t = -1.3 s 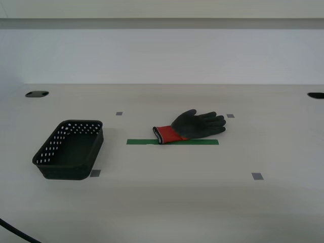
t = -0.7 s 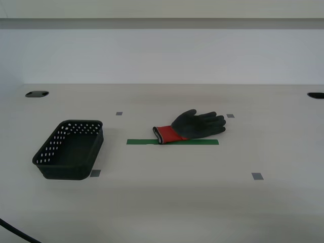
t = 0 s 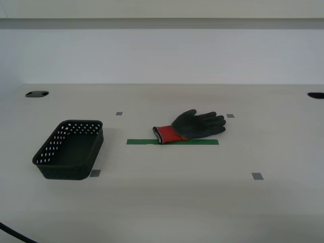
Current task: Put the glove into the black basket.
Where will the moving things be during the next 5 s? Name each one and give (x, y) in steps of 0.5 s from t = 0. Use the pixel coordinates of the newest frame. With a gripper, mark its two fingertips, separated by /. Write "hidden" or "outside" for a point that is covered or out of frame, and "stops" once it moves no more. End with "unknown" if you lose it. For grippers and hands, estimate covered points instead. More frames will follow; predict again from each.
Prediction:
robot's left gripper: outside (128, 17)/(128, 17) (165, 63)/(165, 63) (189, 102)/(189, 102) (186, 108)/(194, 113) (164, 119)/(181, 124) (160, 131)/(178, 134) (155, 135)/(168, 138) (171, 123)/(175, 123) (164, 125)/(178, 127) (159, 132)/(172, 134)

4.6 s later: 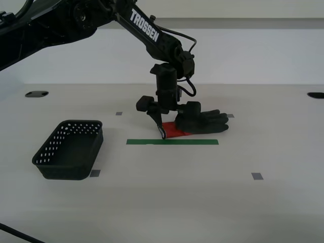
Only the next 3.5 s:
red and black work glove: (194, 124) (195, 124) (193, 124) (186, 121) (124, 110) (40, 97) (61, 126) (74, 144)
robot's left gripper: (162, 128)/(175, 130) (160, 131)/(173, 133) (166, 129)/(166, 129) (156, 116)/(156, 116) (107, 85)/(107, 85) (35, 58)/(35, 58) (51, 103)/(51, 103) (51, 88)/(64, 88)

